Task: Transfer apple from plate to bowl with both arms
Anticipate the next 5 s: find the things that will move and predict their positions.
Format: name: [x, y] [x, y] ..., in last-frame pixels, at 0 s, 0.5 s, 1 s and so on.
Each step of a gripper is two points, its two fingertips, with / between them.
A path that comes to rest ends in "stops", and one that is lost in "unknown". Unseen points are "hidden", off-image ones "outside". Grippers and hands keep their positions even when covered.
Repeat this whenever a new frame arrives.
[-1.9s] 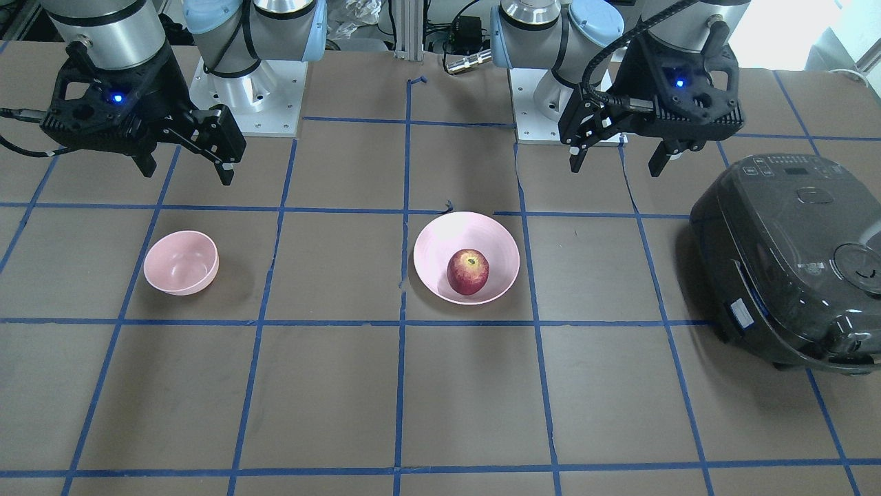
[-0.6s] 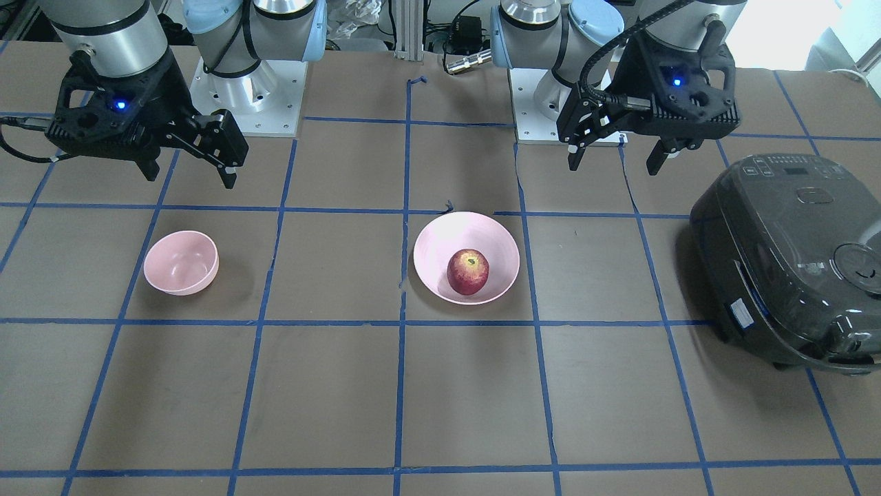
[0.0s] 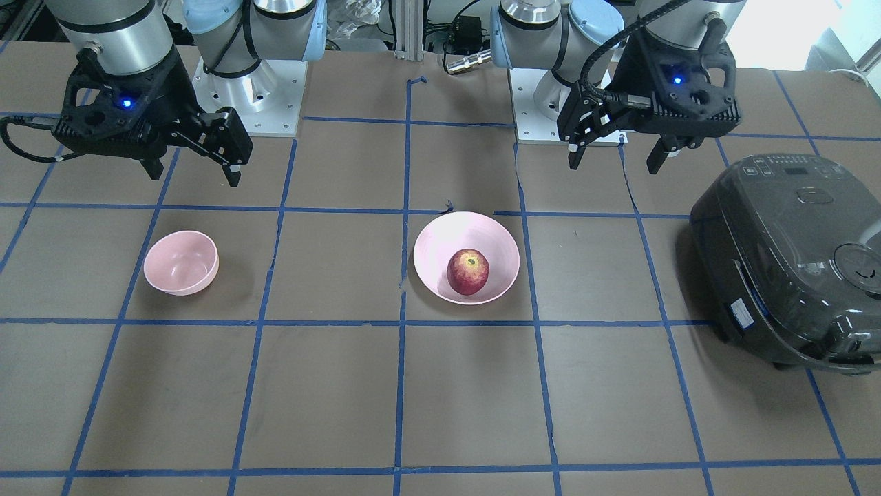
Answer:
small pink bowl: [180, 262] [180, 262] [180, 262] [180, 262] [180, 262] [180, 262] [180, 262] [183, 262] [218, 270] [253, 276] [289, 269]
robot's left gripper: [647, 169]/[576, 166] [647, 168]/[575, 165] [652, 167]/[580, 165] [630, 183]/[562, 183] [538, 233]/[483, 238] [508, 256]/[459, 260] [490, 264]/[443, 268] [489, 274]/[442, 274] stops
robot's right gripper: [233, 181]/[162, 175] [233, 182]/[161, 176] [228, 184]/[157, 179] [150, 211]/[77, 210] [139, 270]/[76, 271] [187, 272]/[134, 277] [175, 273]/[123, 281] [166, 276]/[137, 280] [176, 277]/[172, 277] [235, 283]/[233, 283] [295, 272]/[293, 273]

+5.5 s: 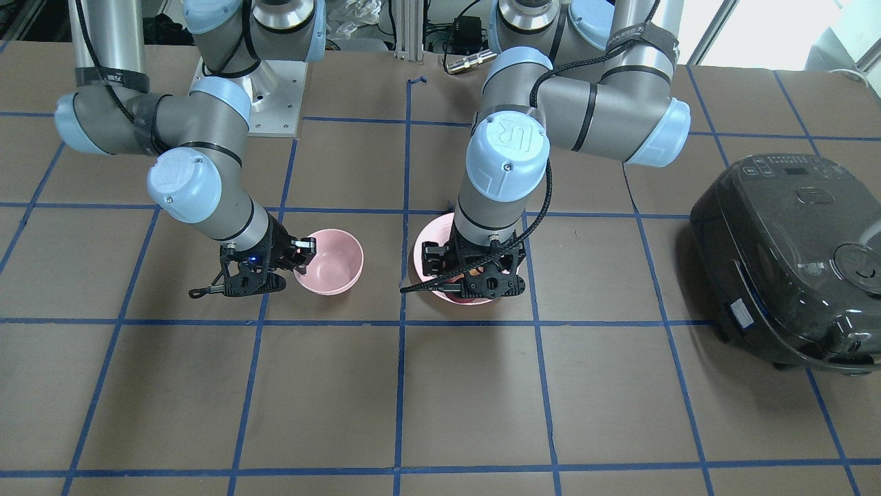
red apple: [468, 277] [435, 271] [401, 266] [370, 262] [338, 258] [330, 263] stops
robot's left gripper: [486, 278]/[442, 281] [478, 275]/[435, 282] [420, 258]/[379, 268] [365, 249]/[326, 261] [353, 250]/[314, 263] [352, 257]/[313, 270] [350, 255]/[298, 266] [373, 223]/[314, 218] [440, 160]/[377, 155] [560, 155]/[493, 150] [642, 158]/[574, 159]
robot's right gripper: [303, 268]/[300, 268] [302, 282]/[270, 281] [245, 288]/[188, 283] [167, 265]/[101, 261] [139, 255]/[72, 249] [138, 252]/[71, 245] [129, 244]/[60, 235] [136, 221]/[63, 214] [203, 191]/[128, 188] [212, 168]/[137, 166] [213, 165]/[138, 164]

